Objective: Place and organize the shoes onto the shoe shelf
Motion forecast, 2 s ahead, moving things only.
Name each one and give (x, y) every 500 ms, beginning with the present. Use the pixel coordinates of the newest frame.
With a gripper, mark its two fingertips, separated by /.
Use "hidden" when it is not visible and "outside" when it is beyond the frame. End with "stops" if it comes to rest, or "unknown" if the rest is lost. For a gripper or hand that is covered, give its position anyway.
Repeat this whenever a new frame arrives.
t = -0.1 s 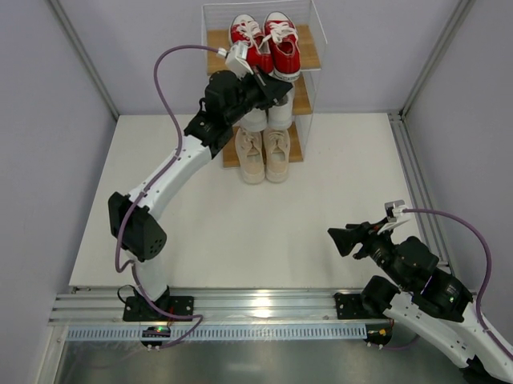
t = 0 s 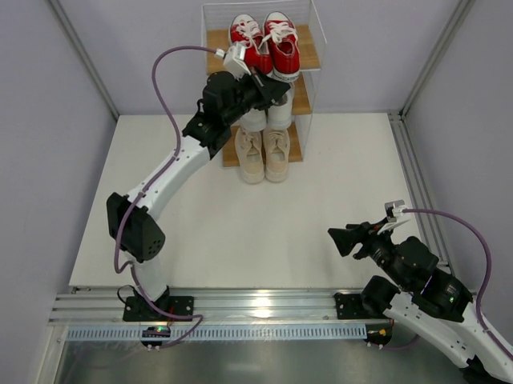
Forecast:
robot's left gripper: (287, 85)/(287, 85) (248, 130)/(265, 129) (208, 199)/(229, 198) (186, 220)/(210, 218) (163, 216)/(189, 215)
robot's right gripper: (329, 229)/(346, 225) (327, 229)/(346, 225) (314, 222)/(338, 217) (313, 215)/(338, 210) (316, 214)/(340, 209)

